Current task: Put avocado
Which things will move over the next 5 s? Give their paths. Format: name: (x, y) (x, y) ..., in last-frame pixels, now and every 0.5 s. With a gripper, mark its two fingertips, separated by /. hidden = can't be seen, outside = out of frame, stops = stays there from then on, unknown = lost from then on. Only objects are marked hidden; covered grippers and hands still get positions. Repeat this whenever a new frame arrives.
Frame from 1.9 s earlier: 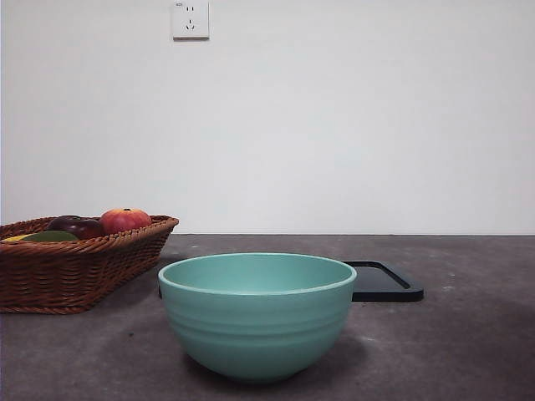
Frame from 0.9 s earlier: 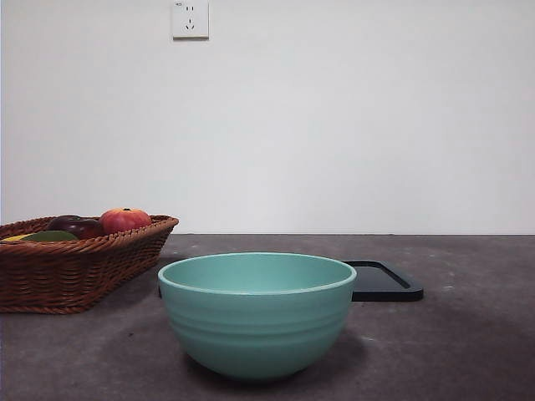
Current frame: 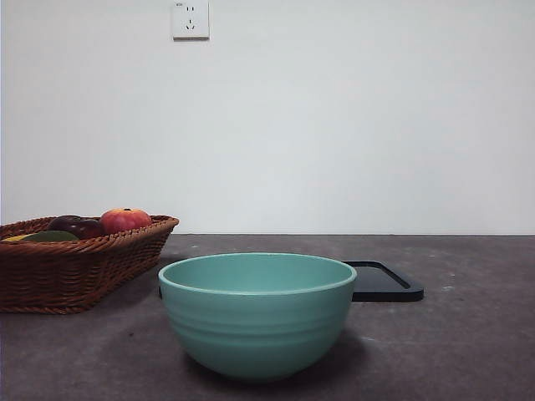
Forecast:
green avocado: (48, 251) (48, 251) (48, 251) (48, 251) (48, 251) (47, 251) (40, 247) (47, 168) (113, 67) (205, 201) (256, 288)
left gripper: outside outside outside outside outside (8, 261)/(86, 247) (12, 265)/(69, 261) (19, 173)/(83, 175) (87, 82)/(159, 61) (175, 212)/(249, 217) (222, 297)/(297, 315)

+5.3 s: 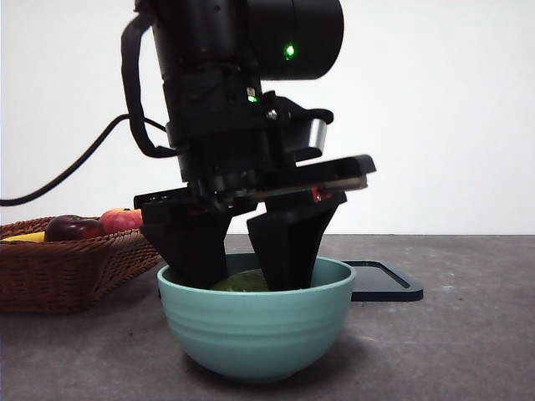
green avocado: (257, 303) (259, 303) (259, 303) (259, 303) (259, 303) (259, 303) (257, 283) (258, 236) (272, 241) (276, 248) (270, 249)
teal bowl: (257, 315) (257, 315) (257, 315) (257, 315) (257, 315) (257, 315) (257, 294) (259, 245) (273, 246) (277, 253) (270, 254)
left gripper: (222, 313)/(296, 329) (228, 277)/(345, 278) outside outside outside outside outside outside outside outside outside
right gripper: outside outside outside outside outside (327, 219)/(421, 253) (324, 297)/(377, 307) (323, 239)/(331, 242) (318, 246)/(323, 248) (308, 242)/(330, 247) (359, 91)/(434, 94)

